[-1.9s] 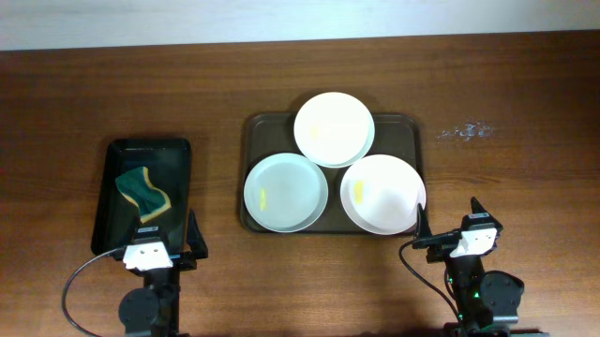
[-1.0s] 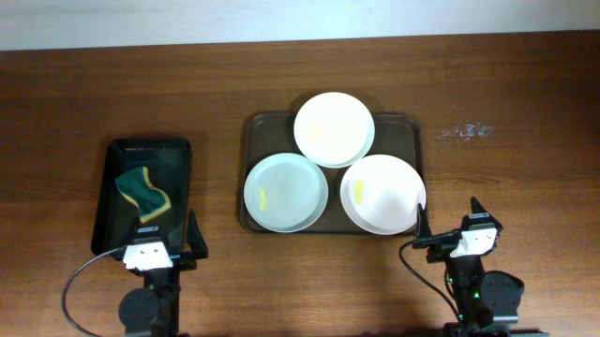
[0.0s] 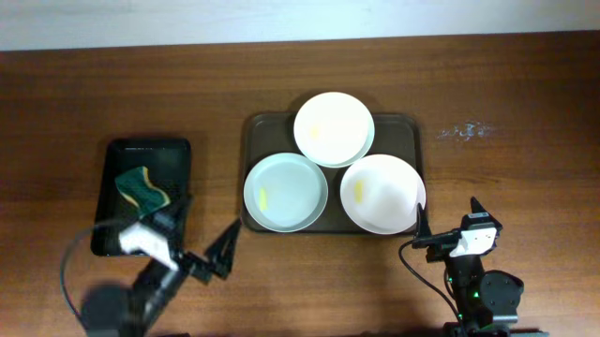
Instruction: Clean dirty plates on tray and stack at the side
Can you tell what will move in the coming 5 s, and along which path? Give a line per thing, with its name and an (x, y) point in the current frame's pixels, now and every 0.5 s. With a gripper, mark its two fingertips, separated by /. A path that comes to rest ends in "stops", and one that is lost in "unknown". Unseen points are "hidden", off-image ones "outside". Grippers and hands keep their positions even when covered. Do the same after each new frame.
green and yellow sponge: (142, 194) (142, 194) (147, 194) (151, 199) (152, 201) (152, 183) (152, 181) (153, 180) (136, 150) (149, 185) (134, 217)
small black water basin: (142, 197) (142, 197) (142, 197) (143, 198) (143, 198) (146, 182) (146, 178) (146, 178) (150, 183) stops
robot's left gripper: (188, 194)/(235, 219) (136, 162)/(183, 146) (118, 195)/(153, 169) (135, 202)/(162, 182) (143, 218)/(168, 201) (130, 212)/(167, 188) (132, 191)/(167, 166) (140, 182)/(157, 169) (125, 144)/(125, 144) (141, 176)/(141, 176) (130, 212)/(130, 212)

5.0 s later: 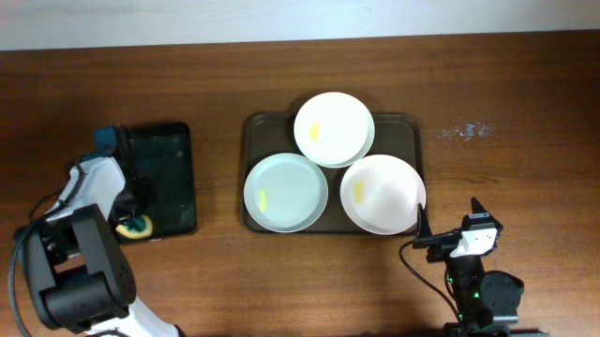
green and yellow sponge: (134, 217) (120, 203) (119, 177) (118, 151) (116, 125) (222, 164) (286, 188) (286, 190) (286, 190) (286, 190) (282, 187)
small black water basin: (150, 183) (137, 182) stops
robot's left gripper: (130, 212)/(130, 212) (110, 198)/(110, 198) (107, 131)/(107, 131) (105, 137)/(105, 136) (105, 128)/(105, 128) (237, 129)/(237, 129) (279, 188)/(303, 181) (220, 174)/(263, 160) (218, 181)/(262, 166) (229, 178)/(253, 170) (266, 183)/(284, 180)
robot's right gripper: (422, 205)/(471, 199) (421, 205)/(471, 199) (422, 205)/(471, 199) (422, 205)/(471, 199) (422, 205)/(471, 199) (421, 205)/(471, 199) (421, 205)/(471, 199) (413, 214)/(458, 185) (311, 166)/(330, 165) (325, 186)/(330, 186) (326, 189)/(326, 189)

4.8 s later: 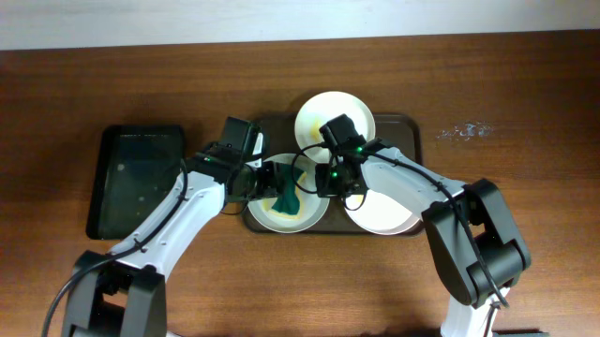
green and yellow sponge: (286, 190) (274, 180) (270, 172) (231, 175) (193, 176) (192, 178) (192, 178) (192, 178) (215, 173) (263, 162) (276, 169)
light blue plate: (288, 193) (286, 192) (284, 192) (293, 182) (306, 167) (338, 144) (464, 146) stops
cream white plate: (335, 128) (335, 128) (335, 128) (335, 128) (335, 128) (335, 128) (334, 129) (316, 137) (301, 152) (289, 172) (285, 175)
robot's left gripper: (260, 186)/(283, 181) (282, 189)/(283, 189) (267, 164)/(267, 164) (234, 169)/(234, 169) (181, 165)/(181, 165) (181, 168)/(181, 168) (182, 167)/(182, 167) (182, 167)/(182, 167) (183, 166)/(183, 166) (265, 152)/(265, 152) (256, 167)/(256, 167)
robot's right gripper: (326, 189)/(328, 189) (326, 189)/(326, 189) (324, 189)/(324, 189) (323, 188)/(324, 188) (334, 128)/(334, 128) (382, 128)/(383, 128) (491, 143)/(505, 153) (362, 130)/(377, 132) (325, 169)/(336, 167) (326, 167)/(327, 167) (322, 169)/(322, 169)

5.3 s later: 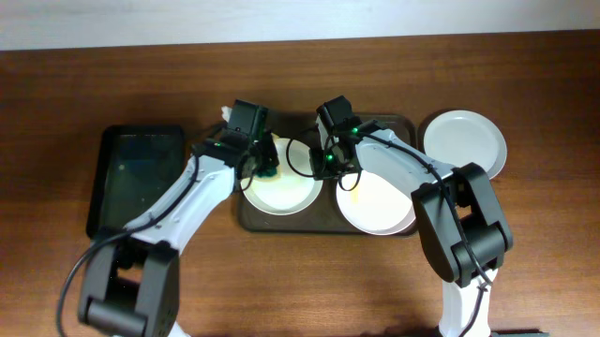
green and yellow sponge: (266, 159) (232, 175) (177, 172) (174, 174) (174, 174) (175, 174) (176, 174) (178, 173) (245, 172) (286, 178) (283, 173)
cream white plate: (282, 176) (287, 168) (307, 147) (375, 134) (464, 144) stops
pale pink plate: (379, 195) (379, 195) (379, 195) (379, 195) (379, 195) (379, 195) (377, 195) (365, 194) (322, 192) (301, 185) (299, 185)
robot's left gripper: (255, 149)/(255, 149) (214, 151)/(214, 151) (155, 162)/(155, 162) (155, 162)/(155, 162) (157, 162)/(157, 162) (158, 161)/(158, 161) (158, 161)/(158, 161) (159, 161)/(159, 161) (220, 160)/(220, 160) (298, 179)/(298, 179) (282, 148)/(282, 148)
robot's right gripper: (320, 171)/(320, 171) (322, 170)/(322, 170) (299, 121)/(299, 121) (421, 120)/(422, 120) (495, 152)/(504, 161) (394, 181)/(422, 183) (402, 189)/(425, 191) (392, 190)/(411, 193) (347, 187)/(348, 187) (341, 180)/(341, 180) (337, 182)/(338, 182)

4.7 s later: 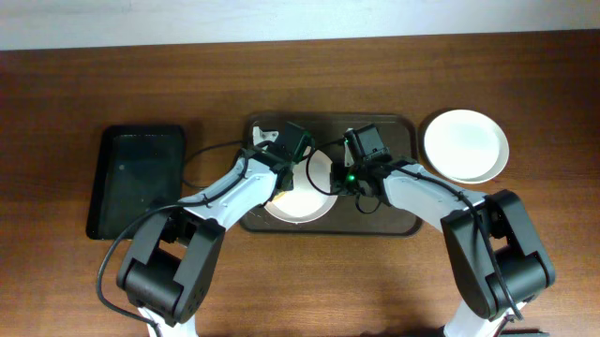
green and yellow sponge: (281, 176) (285, 171) (239, 169) (181, 166) (171, 164) (158, 174) (142, 186) (135, 188) stops
pale pink plate: (299, 184) (298, 185) (305, 166) (313, 142) (427, 134) (474, 138) (466, 144) stops
robot's left gripper: (261, 175)/(261, 175) (288, 167)/(288, 167) (171, 156)/(171, 156) (157, 158)/(157, 158) (158, 159)/(158, 159) (158, 156)/(158, 156) (122, 189)/(147, 164) (102, 189)/(141, 154) (102, 190)/(141, 154) (102, 190)/(141, 154) (109, 207)/(148, 171)
robot's right gripper: (338, 181)/(338, 181) (338, 181)/(338, 181) (362, 160)/(363, 160) (313, 122)/(313, 122) (451, 137)/(451, 138) (471, 144)/(493, 161) (386, 151)/(433, 150) (425, 245)/(476, 243) (417, 222)/(463, 215) (414, 206)/(460, 200) (414, 206)/(460, 200)

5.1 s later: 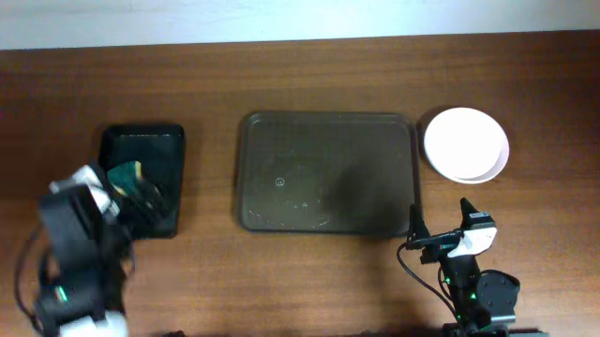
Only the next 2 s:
robot's left gripper: (114, 215)/(154, 183) (147, 217)/(194, 210) (150, 213)/(203, 214) stops

